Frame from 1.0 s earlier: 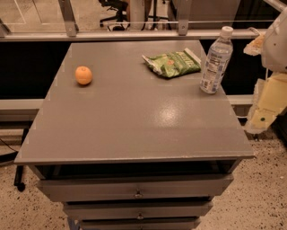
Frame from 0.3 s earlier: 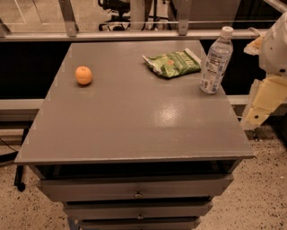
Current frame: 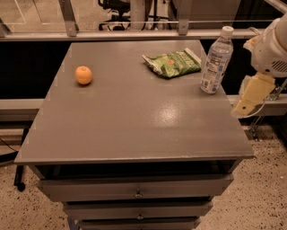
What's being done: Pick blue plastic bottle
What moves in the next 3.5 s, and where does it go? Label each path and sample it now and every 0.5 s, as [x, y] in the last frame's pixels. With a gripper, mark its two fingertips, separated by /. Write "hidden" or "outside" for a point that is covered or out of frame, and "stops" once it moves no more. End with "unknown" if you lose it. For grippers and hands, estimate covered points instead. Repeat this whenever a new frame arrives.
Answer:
clear plastic bottle with blue label: [217, 62] [217, 62] [217, 62] [217, 62] [217, 62] [216, 62] [216, 62] [218, 49]
robot gripper: [235, 115]/[245, 46] [236, 98]/[258, 41] [230, 86]/[259, 35] [222, 79]/[253, 33] [216, 77]/[244, 38] [211, 74]/[232, 45] [209, 70]/[218, 55] [211, 57]/[219, 43]

